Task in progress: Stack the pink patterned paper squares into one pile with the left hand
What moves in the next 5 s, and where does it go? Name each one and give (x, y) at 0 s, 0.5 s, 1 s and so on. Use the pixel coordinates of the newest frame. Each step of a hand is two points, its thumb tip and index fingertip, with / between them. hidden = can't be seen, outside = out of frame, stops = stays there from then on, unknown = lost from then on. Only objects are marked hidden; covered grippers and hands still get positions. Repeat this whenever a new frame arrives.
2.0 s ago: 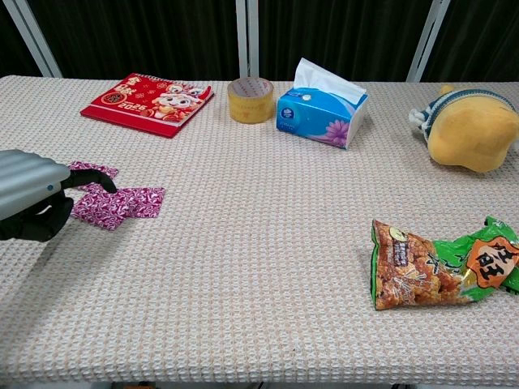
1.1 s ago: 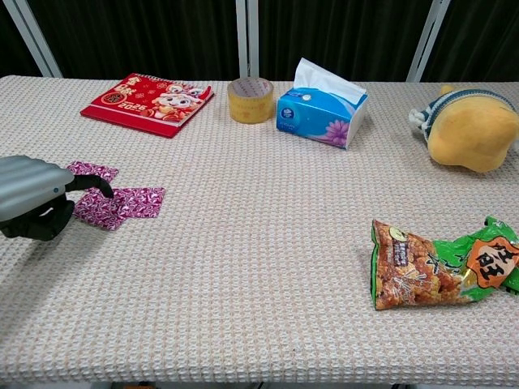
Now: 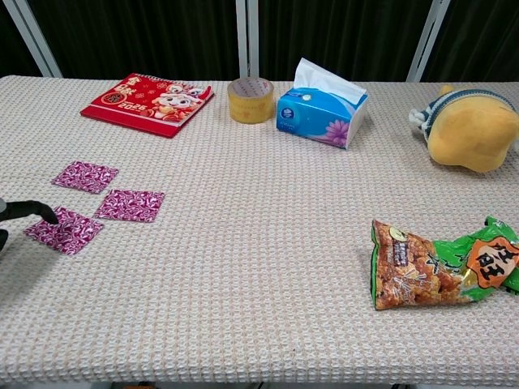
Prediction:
pink patterned paper square: (130, 206) (130, 206) (130, 206) (130, 205) (133, 202) (126, 194) (101, 161) (80, 162) (81, 171) (77, 176) (77, 176)
left robot hand: (5, 233)/(56, 223) (49, 213)/(85, 160) (106, 222)/(135, 164) (120, 223)/(144, 180) (124, 219)/(147, 186) (115, 210)/(141, 179) (89, 174)/(116, 148) (68, 174)/(94, 150) (69, 181)/(92, 159) (65, 188)/(94, 160) (62, 188)/(96, 154)

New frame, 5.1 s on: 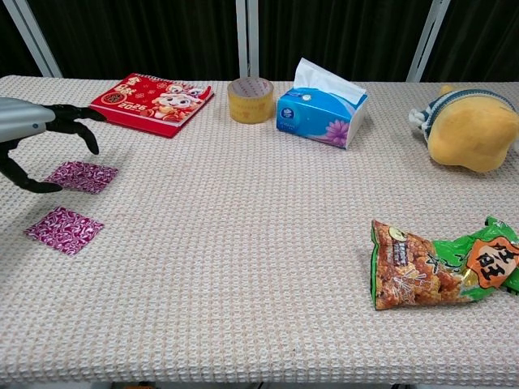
pink patterned paper square: (64, 230) (64, 230) (65, 229) (66, 228) (64, 215) (60, 167) (70, 166) (72, 167) (70, 168) (75, 171) (76, 172)
left robot hand: (62, 188)/(96, 153) (36, 237)/(90, 189) (46, 250)/(96, 210) (54, 244)/(93, 215) (52, 231)/(84, 202) (50, 180)/(74, 156) (61, 177)/(81, 154) (63, 179)/(84, 155) (59, 180)/(86, 154) (54, 178)/(87, 147) (54, 185)/(95, 147)

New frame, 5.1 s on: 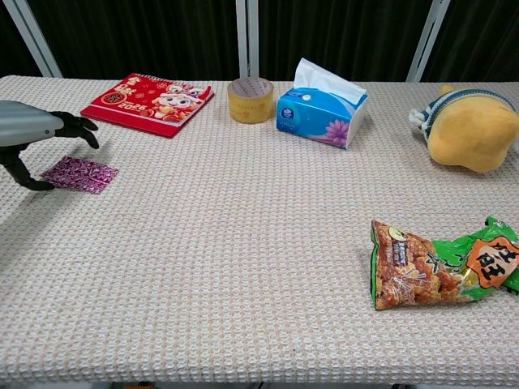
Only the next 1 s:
left robot hand: (54, 186)/(96, 148) (58, 188)/(85, 164) (58, 186)/(92, 156)

